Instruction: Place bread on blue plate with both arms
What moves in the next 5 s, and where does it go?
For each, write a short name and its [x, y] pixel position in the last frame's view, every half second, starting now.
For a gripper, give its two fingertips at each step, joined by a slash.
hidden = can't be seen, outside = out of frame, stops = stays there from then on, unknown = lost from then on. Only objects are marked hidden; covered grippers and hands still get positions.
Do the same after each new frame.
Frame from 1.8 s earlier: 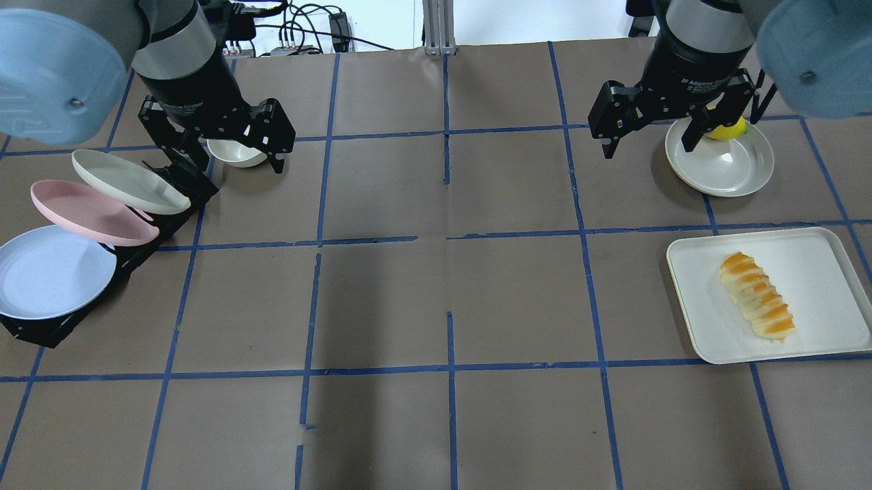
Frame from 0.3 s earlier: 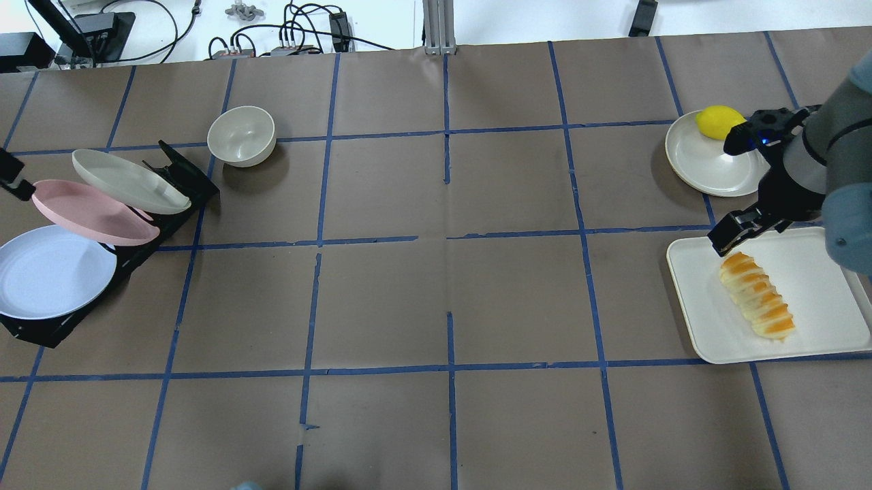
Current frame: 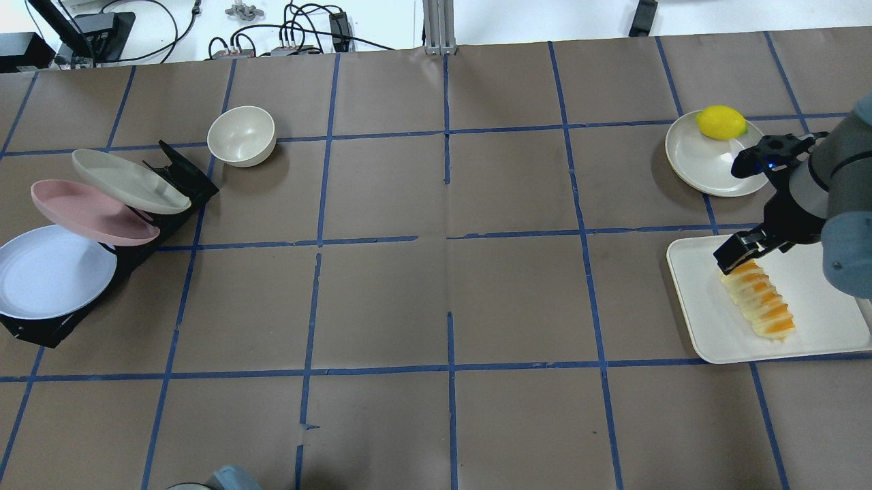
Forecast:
golden bread roll: [758, 295] [758, 295] [758, 295] [758, 295] [758, 295] [758, 296] [766, 296] [799, 289] [829, 281] [845, 266] [861, 251]
robot's left gripper: outside outside outside outside outside outside/[8, 258] outside/[15, 261] outside/[17, 262] [3, 258]/[18, 263] [11, 260]/[12, 260] outside
robot's right gripper: [724, 266]/[777, 247] [719, 282]/[771, 264] [724, 286]/[775, 268] [726, 288]/[775, 271] [721, 291]/[769, 274] [730, 292]/[762, 281] [744, 289]/[750, 287] [765, 278]/[771, 276] [815, 268]/[823, 266] [832, 254]/[840, 253] [851, 231]/[860, 230]

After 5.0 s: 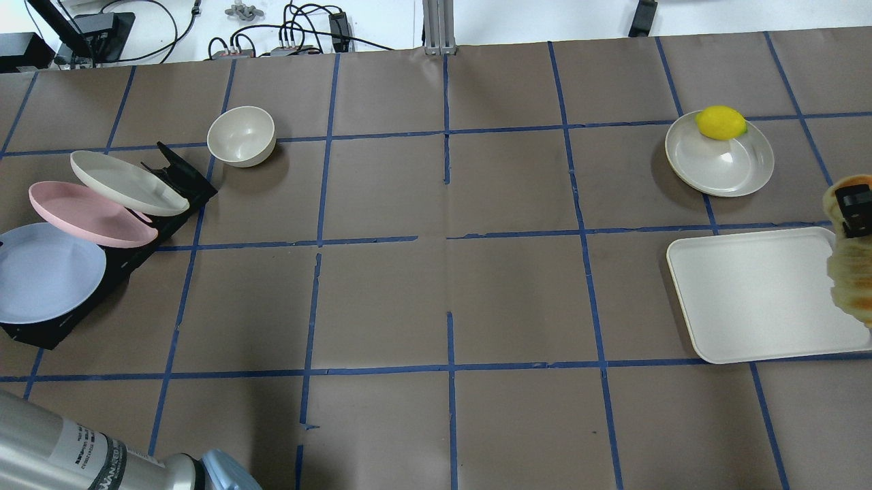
blue plate: [44, 272] [21, 261] [0, 250] [0, 228] [128, 212] [265, 198] [380, 196] [440, 207] [455, 222] [451, 235] [451, 237]
golden bread roll: [861, 252] [867, 234] [871, 215] [858, 186] [758, 184] [668, 198] [623, 238] [588, 256] [555, 253] [535, 262] [515, 266]
robot's left gripper: outside outside outside outside [35, 162]/[37, 163] [214, 167]/[216, 167] [334, 170]/[336, 170] [391, 183]/[393, 184] [407, 201]/[408, 201] [401, 193]/[413, 194] [340, 162]/[385, 166]
robot's right gripper: [850, 232]/[860, 231] [851, 219]/[861, 219] [867, 193]/outside [850, 165]/[860, 165] [749, 153]/[758, 153] [651, 174]/[659, 174] [606, 223]/[614, 222] [579, 233]/[586, 232] [546, 232]/[552, 231] [528, 240]/[534, 239] [511, 244]/[517, 243]

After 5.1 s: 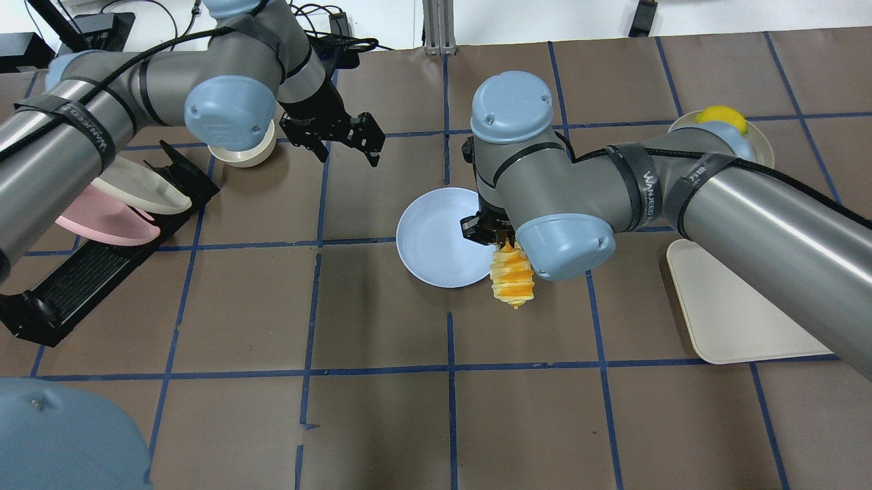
golden bread roll: [511, 267] [487, 262] [464, 245] [459, 248] [453, 250] [437, 253] stops
robot's left gripper: [329, 159]/[376, 162] [292, 136]/[346, 142] [240, 111]/[301, 121] [214, 110]/[279, 121] [213, 111]/[279, 121] [210, 110]/[277, 120] [207, 108]/[275, 117] [207, 108]/[275, 117] [207, 108]/[275, 117] [205, 106]/[273, 116] [207, 102]/[275, 110]
robot's right gripper: [504, 245]/[509, 244] [482, 245]/[487, 244] [459, 226]/[464, 225] [451, 229]/[456, 228] [446, 231]/[460, 228] [434, 229]/[469, 221] [442, 213]/[492, 202] [510, 178]/[568, 168] [574, 156]/[641, 147] [627, 166]/[707, 162] [624, 171]/[706, 172]

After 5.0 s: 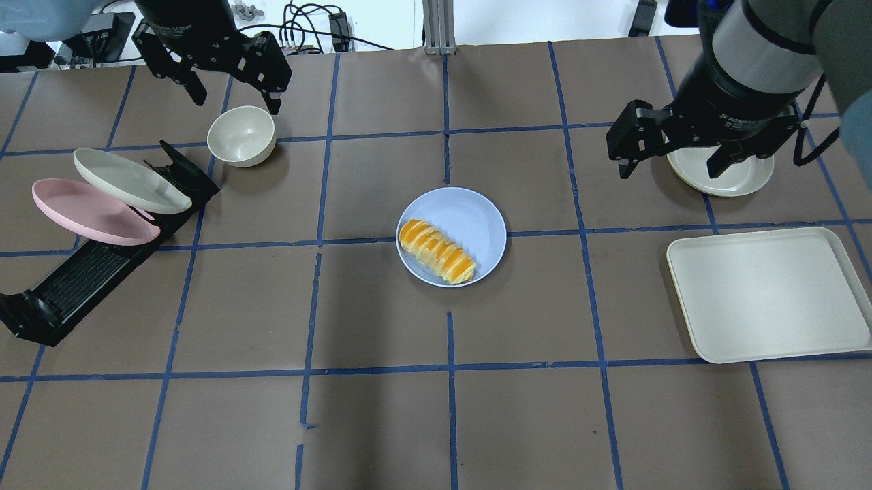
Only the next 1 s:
robot's left gripper: [206, 102]/[275, 109] [213, 117]/[282, 122] [210, 131]/[280, 137]

